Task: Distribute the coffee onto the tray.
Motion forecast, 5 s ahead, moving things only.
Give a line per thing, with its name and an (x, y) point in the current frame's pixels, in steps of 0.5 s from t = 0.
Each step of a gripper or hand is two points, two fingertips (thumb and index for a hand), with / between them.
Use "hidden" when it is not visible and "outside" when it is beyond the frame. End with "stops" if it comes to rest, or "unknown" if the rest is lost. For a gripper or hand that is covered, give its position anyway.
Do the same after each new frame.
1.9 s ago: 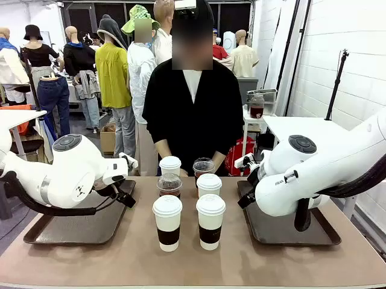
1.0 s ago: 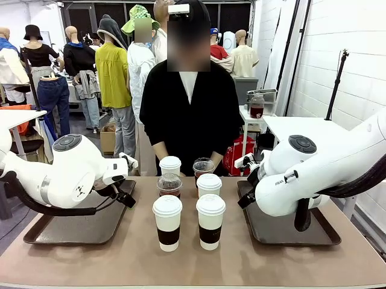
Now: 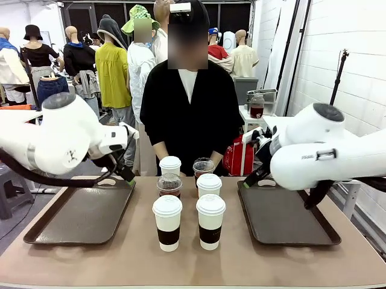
white lidded paper cup with black sleeve: (171, 177) (171, 177) (171, 177) (171, 177) (171, 177) (171, 177) (171, 177) (171, 177) (171, 177) (170, 177) (161, 161)
hand on the left: (186, 178)/(183, 187) (186, 177)/(183, 186) (187, 177)/(183, 186) (187, 177)/(183, 186) (187, 177)/(183, 186) (178, 179)/(175, 188) (172, 177)/(167, 185) (178, 168)/(169, 172) (183, 160)/(171, 160) (181, 159)/(169, 160) (171, 141)/(159, 141)
robot's left gripper: (134, 182)/(117, 170) (131, 172)/(113, 160) (132, 172)/(115, 160) (130, 168)/(120, 156) (131, 167)/(123, 157) stops
robot's right gripper: (264, 173)/(247, 184) (271, 158)/(254, 170) (270, 156)/(254, 168) (268, 148)/(258, 160) (263, 149)/(255, 160) stops

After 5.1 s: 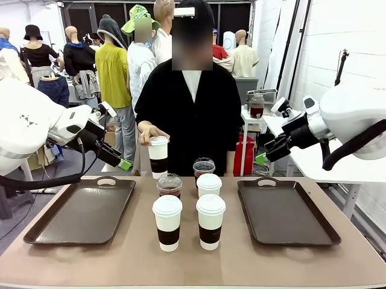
white lidded paper cup with black sleeve: (159, 157) (144, 156) (112, 159) (90, 165) (83, 173) (80, 176) stops
hand on the left: (169, 137)/(157, 136) (154, 138)/(141, 136) (122, 144)/(108, 142) (100, 151)/(84, 150) (92, 159)/(75, 158) (90, 158)/(73, 160) (119, 164)/(107, 170) (167, 180)/(161, 188) (177, 183)/(173, 192) (177, 183)/(173, 192) (175, 179)/(171, 189)
robot's right gripper: (266, 148)/(257, 159) (273, 136)/(270, 149) (271, 134)/(273, 148) (270, 147)/(273, 161) (270, 147)/(274, 160) (260, 154)/(262, 166) (246, 162)/(249, 173) (242, 169)/(246, 179) (237, 173)/(240, 183) stops

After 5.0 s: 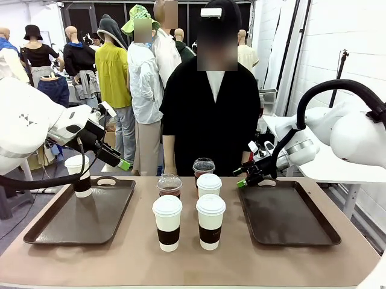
white lidded paper cup with black sleeve: (168, 223) (168, 223) (168, 223) (168, 223) (168, 223) (167, 221) (161, 206) (142, 174) (116, 174) (89, 173) (71, 183)
hand on the left: (175, 179)/(171, 189) (170, 175)/(166, 183) (162, 167)/(156, 171) (155, 156)/(148, 163) (179, 186)/(164, 197) (182, 198)/(164, 210) (175, 181)/(156, 192) (155, 149)/(137, 151) (128, 151)/(109, 152) (100, 153)/(81, 152) (86, 164)/(61, 166)
robot's right gripper: (234, 175)/(238, 185) (225, 179)/(228, 187) (218, 180)/(222, 189) (213, 177)/(217, 186) (210, 178)/(213, 187) (209, 178)/(212, 187) (204, 177)/(208, 186) (200, 178)/(204, 187) (198, 178)/(201, 187) stops

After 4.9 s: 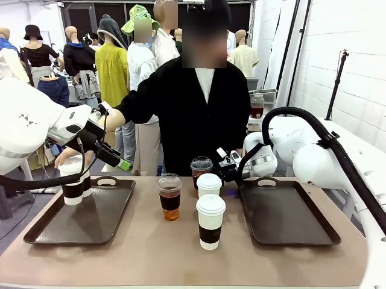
white lidded paper cup with black sleeve: (72, 181) (67, 188) (65, 190) stops
clear plastic cup of iced coffee: (201, 175) (210, 169) (226, 160) (243, 163) (254, 171) (256, 173) (256, 175) stops
hand on the left: (86, 163)/(62, 165) (83, 168)/(59, 172) (81, 169)/(57, 176) (116, 162)/(100, 162) (157, 172)/(150, 177) (168, 176)/(163, 183) (171, 177)/(167, 185) (175, 177)/(171, 186) (174, 176)/(169, 184) (169, 156)/(162, 164) (176, 149)/(167, 159)
robot's right gripper: (197, 180)/(199, 186) (205, 172)/(207, 177) (220, 161)/(222, 166) (238, 166)/(239, 171) (249, 173)/(251, 180) (251, 176)/(253, 183) (250, 178)/(251, 186) (249, 179)/(251, 185) (250, 178)/(251, 186) (252, 177)/(254, 186) (259, 182)/(260, 191)

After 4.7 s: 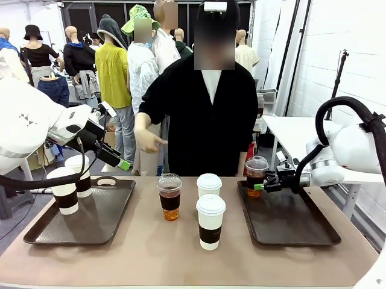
white lidded paper cup with black sleeve: (210, 222) (209, 217) (207, 213) (205, 208) (180, 174) (156, 139) (106, 175) (70, 191) (55, 204) (51, 208) (51, 208)
hand on the left: (167, 142)/(157, 151) (182, 154)/(174, 164) (197, 166)/(191, 178) (212, 178)/(207, 192) (187, 147)/(178, 156) (162, 116)/(149, 119) (120, 155)/(104, 154) (84, 174)/(59, 172) (69, 186)/(43, 183) (85, 177)/(62, 176) (157, 163)/(150, 165)
robot's right gripper: (253, 179)/(255, 188) (264, 184)/(265, 192) (270, 187)/(270, 195) (270, 186)/(270, 194) (273, 185)/(273, 194) (274, 191)/(275, 200) (266, 193)/(268, 204) (254, 195)/(257, 207) (247, 194)/(251, 207) stops

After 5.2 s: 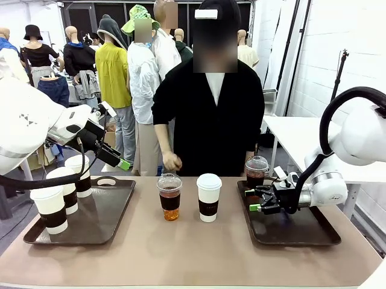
white lidded paper cup with black sleeve: (209, 197) (209, 197) (209, 197) (209, 197) (209, 197) (209, 196) (211, 176) (202, 153) (205, 151) (207, 146) (199, 145)
hand on the left: (180, 166)/(178, 170) (176, 171)/(172, 177) (174, 177)/(170, 185) (168, 178)/(164, 187) (162, 176)/(157, 186) (160, 174)/(155, 184) (163, 171)/(158, 177) (185, 139)/(182, 145) (205, 140)/(201, 147) (213, 131)/(211, 138) (204, 128)/(200, 135)
hand on the right: (241, 180)/(244, 189) (240, 178)/(243, 188) (238, 177)/(241, 186) (222, 165)/(223, 174) (210, 178)/(218, 187) (205, 189)/(219, 197) (204, 171)/(217, 176) (197, 148)/(204, 154) (200, 146)/(206, 152) (202, 148)/(205, 154) (204, 146)/(204, 158)
robot's right gripper: (245, 195)/(250, 208) (245, 195)/(250, 208) (245, 195)/(250, 208) (245, 195)/(250, 208) (245, 195)/(250, 208) (245, 195)/(250, 208) (245, 195)/(250, 208) (245, 195)/(250, 208) (244, 195)/(248, 208) (240, 194)/(243, 206) (228, 193)/(229, 204)

